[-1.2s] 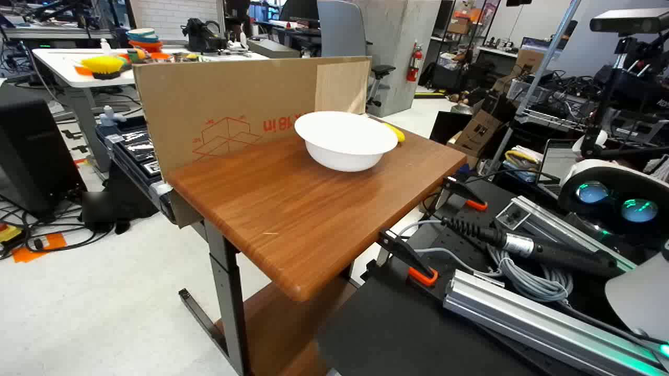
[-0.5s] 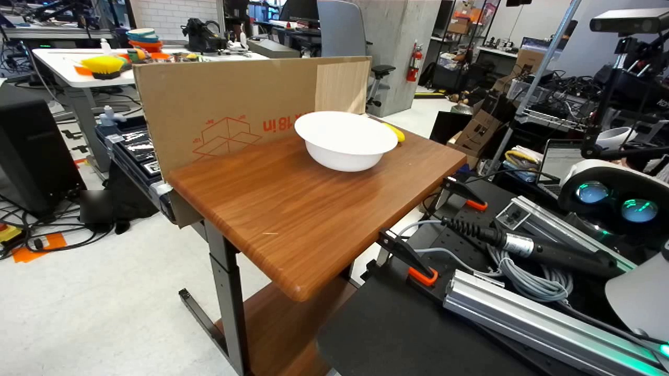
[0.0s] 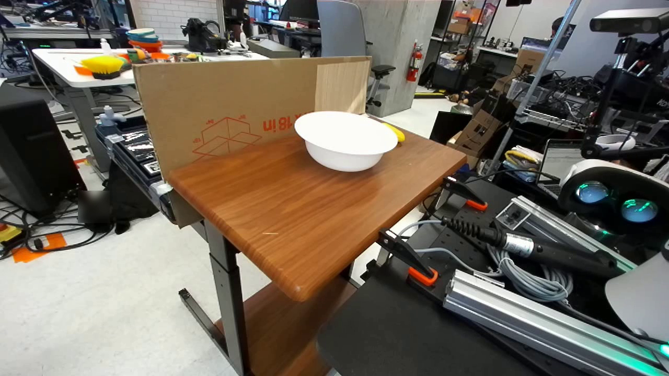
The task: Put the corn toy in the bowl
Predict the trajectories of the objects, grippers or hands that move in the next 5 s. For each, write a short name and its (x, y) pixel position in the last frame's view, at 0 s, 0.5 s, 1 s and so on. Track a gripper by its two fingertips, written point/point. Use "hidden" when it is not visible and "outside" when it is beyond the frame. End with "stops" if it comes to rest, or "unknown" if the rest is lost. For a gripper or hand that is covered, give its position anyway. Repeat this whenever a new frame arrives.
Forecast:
yellow corn toy: (389, 132) (389, 132) (389, 132) (389, 132) (389, 132) (389, 132) (389, 132) (389, 132) (389, 132) (402, 127) (393, 105)
gripper: (525, 3)/(514, 6) (483, 11)/(469, 15) (430, 39)/(415, 42) (414, 73)/(397, 81) (413, 99)/(397, 110) (393, 108)/(378, 120) (394, 114)/(379, 128) (388, 120)/(373, 133) (380, 125)/(371, 132) (392, 122)/(386, 125) (385, 99)/(378, 102)

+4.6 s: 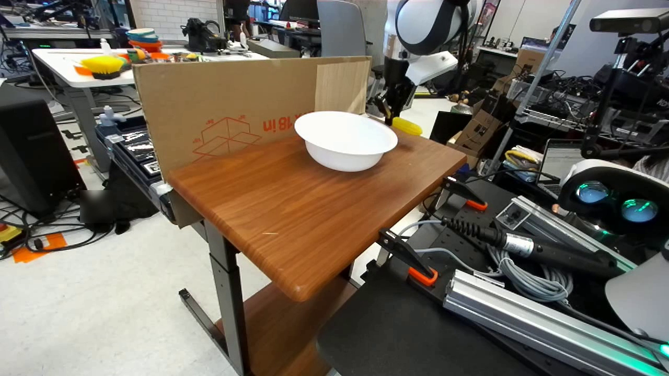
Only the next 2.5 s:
yellow corn toy: (406, 126) (389, 101) (360, 93) (364, 118) (352, 146) (346, 149)
gripper: (394, 119)/(388, 123) (377, 92)/(371, 95) (345, 84)/(338, 87) (347, 111)/(340, 115) (358, 116)/(341, 126) (364, 101)/(338, 115)

